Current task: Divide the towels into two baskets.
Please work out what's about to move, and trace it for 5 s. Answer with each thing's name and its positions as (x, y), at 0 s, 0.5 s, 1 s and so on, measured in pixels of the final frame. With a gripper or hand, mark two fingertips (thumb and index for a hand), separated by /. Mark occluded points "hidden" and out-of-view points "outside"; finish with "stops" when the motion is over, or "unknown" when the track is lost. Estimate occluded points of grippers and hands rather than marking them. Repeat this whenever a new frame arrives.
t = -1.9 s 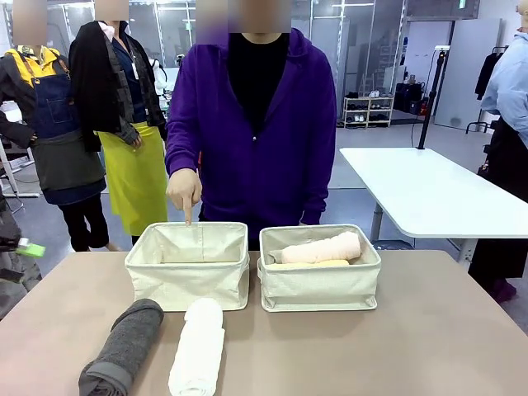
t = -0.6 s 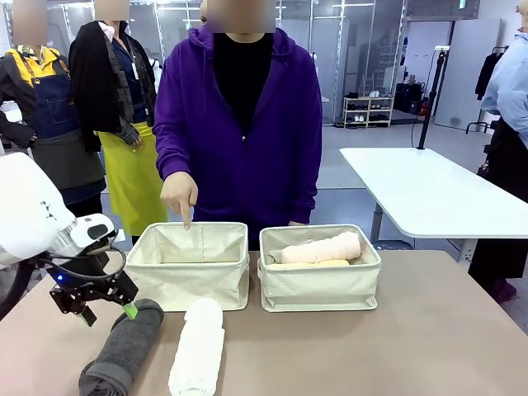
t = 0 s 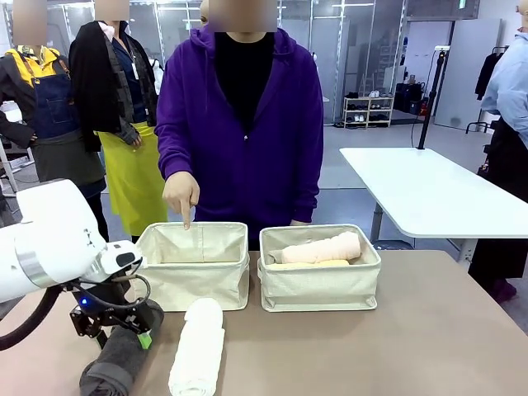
dark gray rolled towel: (122, 350) (121, 350) (124, 351) (124, 351) (121, 347) (123, 318) (138, 274) (152, 250) (166, 233) (178, 239) (186, 243)
robot's left gripper: (145, 347)/(106, 348) (145, 361)/(113, 360) (140, 362)/(122, 361) (138, 363)/(123, 362) (137, 362)/(124, 361) (122, 346)/(113, 340) (145, 271)/(144, 260) (162, 241)/(163, 230) (162, 245)/(164, 234) (172, 248)/(175, 238) (182, 257)/(188, 241)

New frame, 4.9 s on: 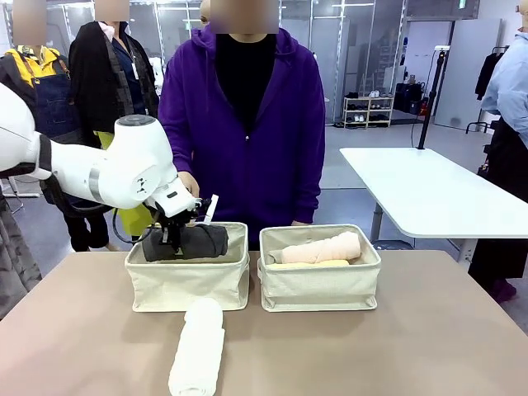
dark gray rolled towel: (185, 243) (193, 246) (193, 254) (193, 262) stops
human hand on the right: (291, 239)/(297, 252) (292, 239)/(298, 252) (292, 239)/(298, 251) (293, 239)/(299, 251) (292, 239)/(298, 251) (291, 239)/(297, 251) (290, 239)/(296, 252) (290, 239)/(295, 252) (292, 238)/(297, 251) (297, 233)/(304, 246) (304, 222)/(312, 239)
robot's left gripper: (179, 254)/(183, 243) (185, 257)/(192, 239) (186, 257)/(194, 235) (187, 258)/(194, 238) (187, 258)/(194, 238) (181, 252)/(183, 235) (117, 249)/(121, 246) (1, 285)/(10, 287) outside stops

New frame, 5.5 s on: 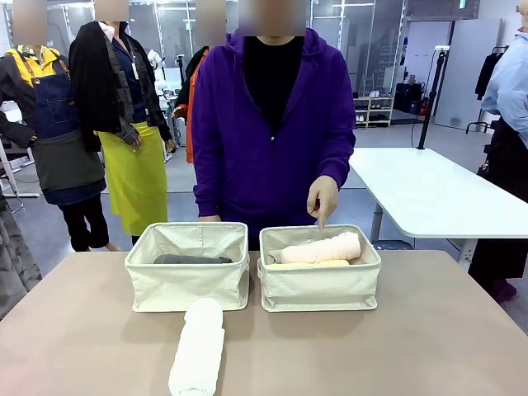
human hand on the left: (218, 237)/(210, 249) (213, 237)/(206, 250) (207, 238)/(199, 250) (198, 239)/(191, 251) stops
human hand on the right: (310, 211)/(321, 232) (309, 210)/(320, 231) (307, 209)/(319, 231) (302, 208)/(315, 230) stops
robot's left gripper: outside outside (18, 313)/(16, 321) (112, 305)/(94, 306) (191, 304)/(164, 306) (206, 318)/(177, 319) (203, 313)/(173, 316) (207, 321)/(164, 327) (217, 330)/(175, 336) (226, 343)/(185, 348) (221, 351)/(189, 354)

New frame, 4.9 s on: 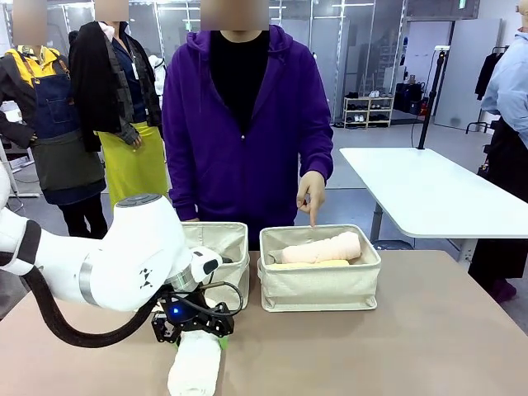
white rolled towel: (197, 351) (200, 349) (206, 342) (218, 316) (221, 312) (252, 273) (306, 228) (328, 231) (321, 239) (325, 257) (325, 257)
human hand on the right: (299, 206)/(314, 229) (299, 206)/(314, 229) (299, 206)/(314, 229) (298, 206)/(312, 229) (297, 207)/(311, 229) (296, 207)/(309, 229) outside (296, 206)/(309, 229) outside (285, 239)/(291, 252) (284, 239)/(290, 252)
robot's left gripper: (223, 349)/(188, 353) (215, 352)/(199, 353) (219, 346)/(201, 346) (238, 314)/(220, 310) (238, 315)/(220, 312) (258, 281)/(245, 270) (318, 235)/(316, 222) (321, 238)/(323, 226) (318, 248)/(320, 223) (316, 249)/(316, 220) (316, 249)/(316, 221)

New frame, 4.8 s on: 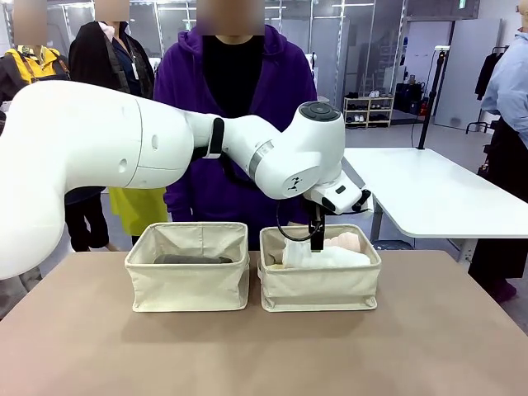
robot's left gripper: (316, 248)/(316, 220) (316, 249)/(316, 221) (316, 249)/(316, 221) (309, 231)/(300, 207) (274, 211)/(251, 205) (147, 221)/(128, 231) (32, 214)/(6, 235) outside outside stops

